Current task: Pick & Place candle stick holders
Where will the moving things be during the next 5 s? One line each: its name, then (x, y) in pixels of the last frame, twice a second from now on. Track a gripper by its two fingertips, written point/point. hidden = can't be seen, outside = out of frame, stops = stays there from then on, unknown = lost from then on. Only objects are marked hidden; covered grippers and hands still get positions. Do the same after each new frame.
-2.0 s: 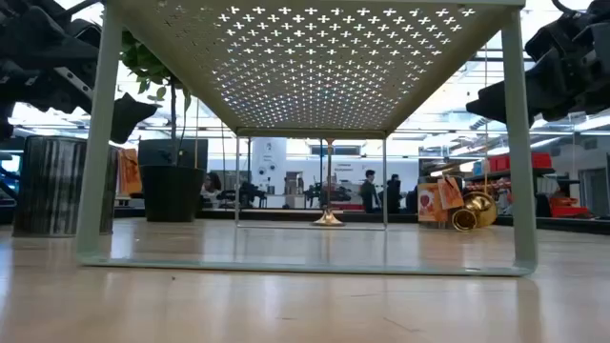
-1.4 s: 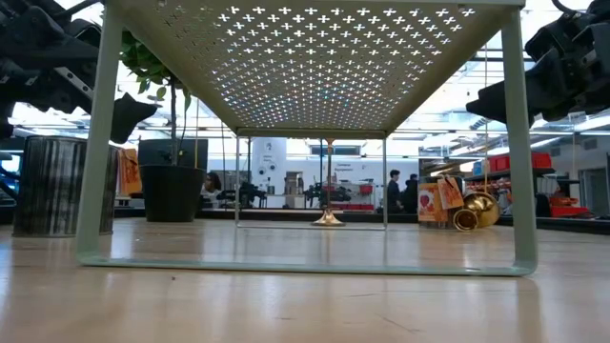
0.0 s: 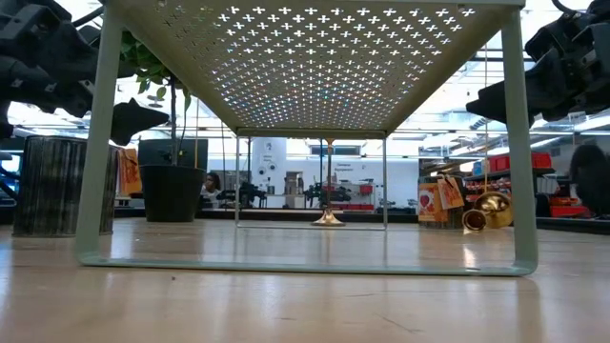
robot's left gripper: (164, 122)/(132, 77) (169, 125)/(148, 82) stops
robot's right gripper: (470, 88)/(460, 101) (467, 88)/(459, 100) (467, 88)/(459, 100) (466, 77)/(457, 89) (460, 34)/(459, 55) (467, 10)/(461, 36) (458, 4)/(464, 20) (431, 49)/(449, 61) (422, 98)/(443, 105) (424, 125)/(445, 128) (429, 146)/(447, 148)

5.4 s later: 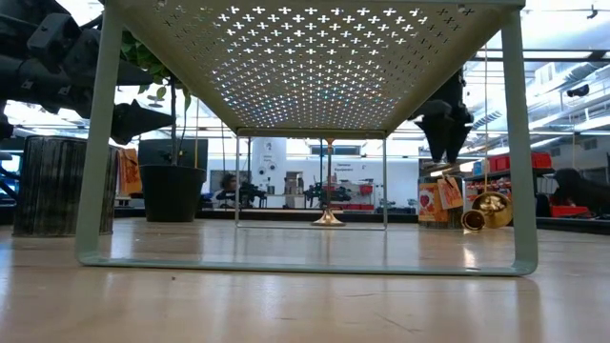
robot's right gripper: (437, 158)/(453, 158) (434, 172)/(451, 172) (429, 177)/(446, 175) (430, 180)/(448, 178) (427, 168)/(443, 166) (431, 167)/(446, 165) (440, 180)/(456, 177) (431, 188)/(449, 186) (422, 187)/(440, 186) (424, 188)/(443, 187) (430, 187)/(447, 186)

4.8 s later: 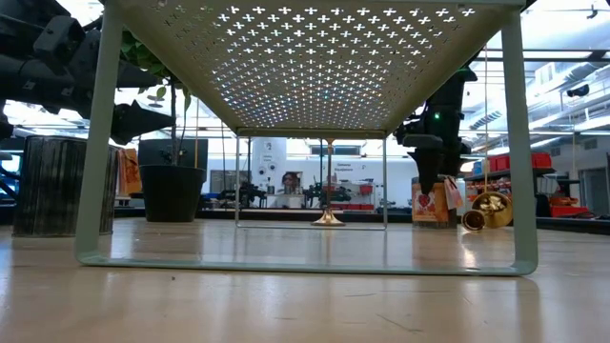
ribbed glass candle holder with orange tags: (435, 202) (447, 184) (432, 102) (407, 35) (381, 14) (358, 7) (319, 7) (313, 7) stops
robot's left gripper: (172, 126)/(154, 87) (172, 126)/(154, 87) (172, 126)/(154, 87) (173, 127)/(160, 91) (173, 125)/(157, 87) (172, 126)/(158, 89) (172, 127)/(158, 89) (172, 126)/(158, 88) (178, 104)/(162, 58) (180, 60)/(158, 2) outside
robot's right gripper: (425, 187)/(442, 187) (440, 165)/(455, 165) (421, 72)/(436, 82) outside/(412, 13) outside outside outside outside outside outside outside

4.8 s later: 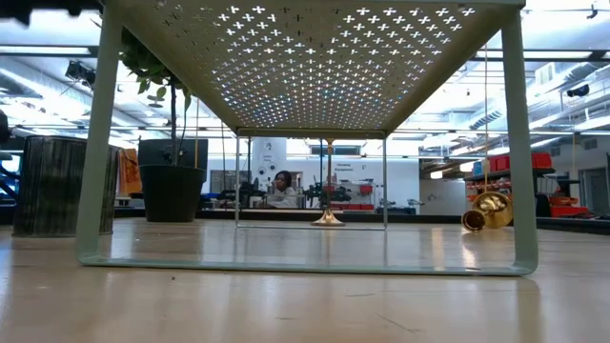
robot's left gripper: (194, 20)/outside outside (287, 17)/outside (306, 15)/outside (321, 11)/outside (325, 1)/outside outside outside outside outside outside

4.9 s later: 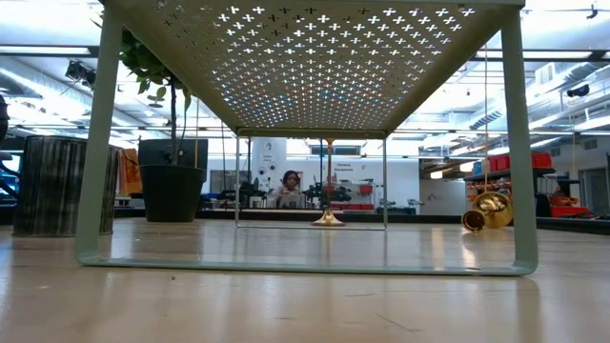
ribbed glass candle holder with orange tags: hidden hidden hidden hidden (308, 13) (269, 29) (260, 49) (261, 55) stops
robot's left gripper: outside outside outside outside (289, 22)/outside (256, 57)/(253, 13) (257, 68)/(254, 29) (256, 74)/(256, 35) (256, 75)/(256, 33) (257, 76)/(258, 33) (248, 82)/(247, 42)

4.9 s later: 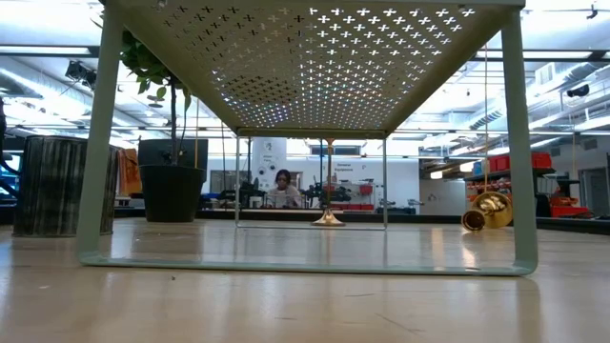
robot's left gripper: (252, 79)/(253, 38) (215, 74)/(201, 27) (115, 97)/(68, 65) (114, 97)/(64, 68) (84, 135)/(22, 112) (105, 147)/(54, 135) (95, 166)/(39, 157) (98, 166)/(46, 156) (96, 166)/(46, 155) (99, 166)/(50, 154) (100, 165)/(53, 155)

